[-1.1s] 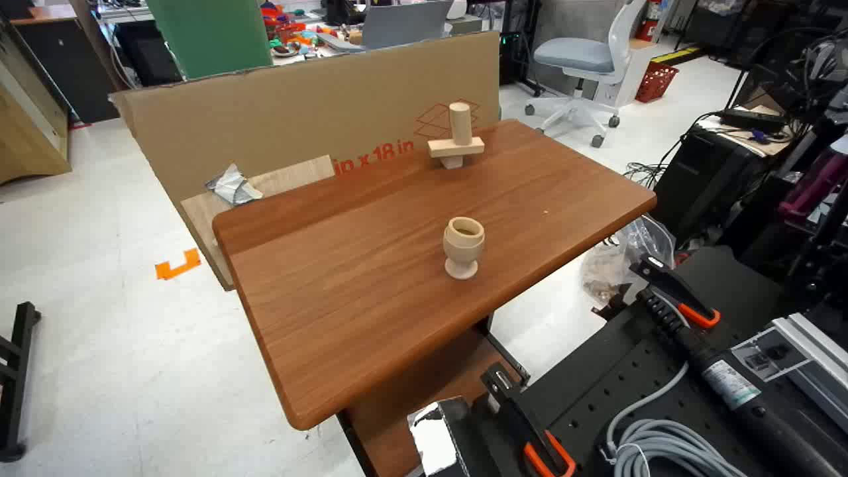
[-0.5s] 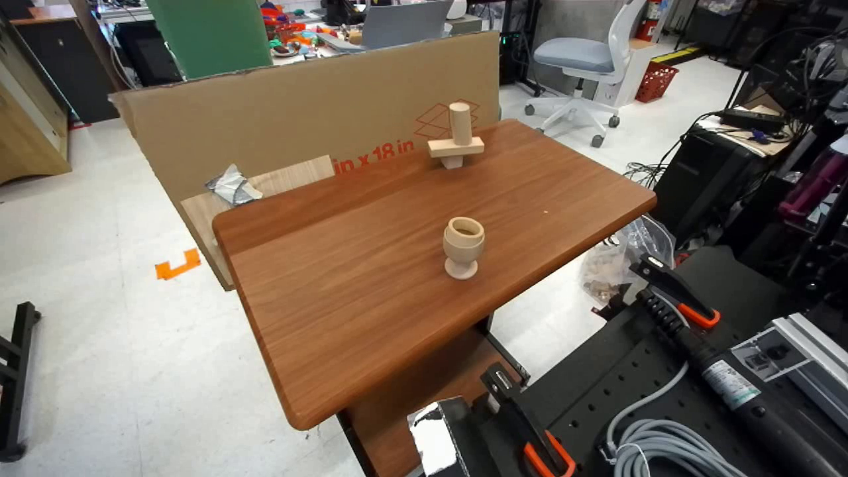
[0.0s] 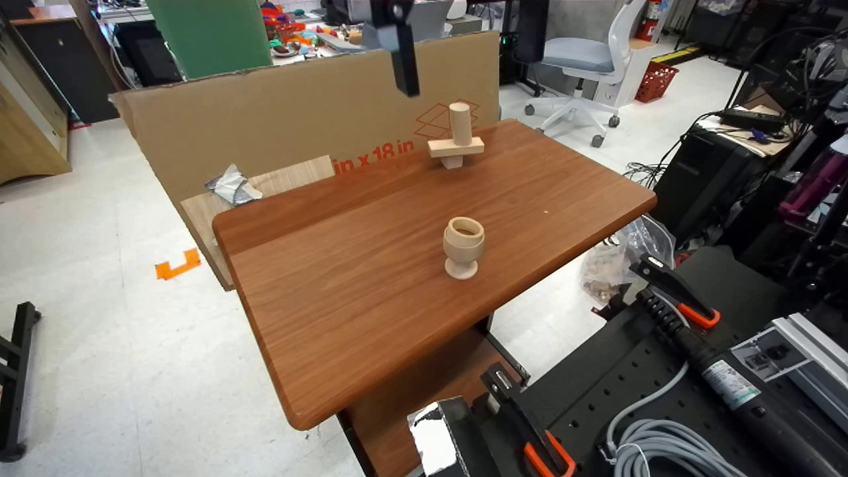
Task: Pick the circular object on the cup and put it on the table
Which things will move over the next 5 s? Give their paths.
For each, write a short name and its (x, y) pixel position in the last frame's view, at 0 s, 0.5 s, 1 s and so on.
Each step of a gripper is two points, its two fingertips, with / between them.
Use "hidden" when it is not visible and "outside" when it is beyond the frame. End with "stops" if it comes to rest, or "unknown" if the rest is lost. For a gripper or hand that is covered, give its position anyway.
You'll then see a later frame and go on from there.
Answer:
wooden ring: (464, 231) (464, 231) (464, 231) (464, 231) (464, 231) (468, 228) (476, 223) (471, 213) (472, 172) (493, 120) (515, 123)
gripper: (528, 57)/(417, 88) (532, 151)/(453, 184) (507, 177)/(438, 209) (497, 192)/(431, 224) (504, 196)/(440, 229) (505, 213)/(459, 242) (496, 219)/(467, 239) (490, 212)/(460, 232) (484, 169)/(449, 185) (516, 116)/(480, 127) (541, 114)/(506, 125)

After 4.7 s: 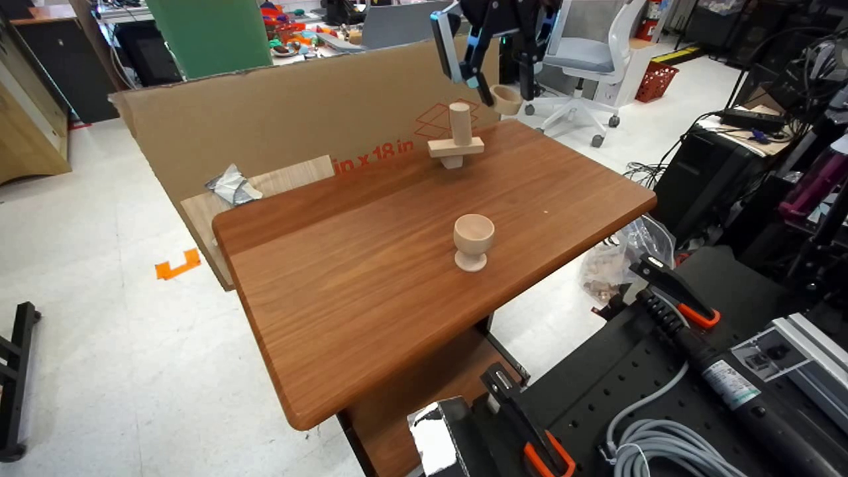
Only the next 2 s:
wooden ring: (506, 99) (524, 144) (518, 170) (513, 187) (513, 187)
gripper: (527, 98)/(491, 108) (543, 141)/(511, 152) (532, 176)/(504, 185) (529, 184)/(500, 195) (529, 158)/(474, 176)

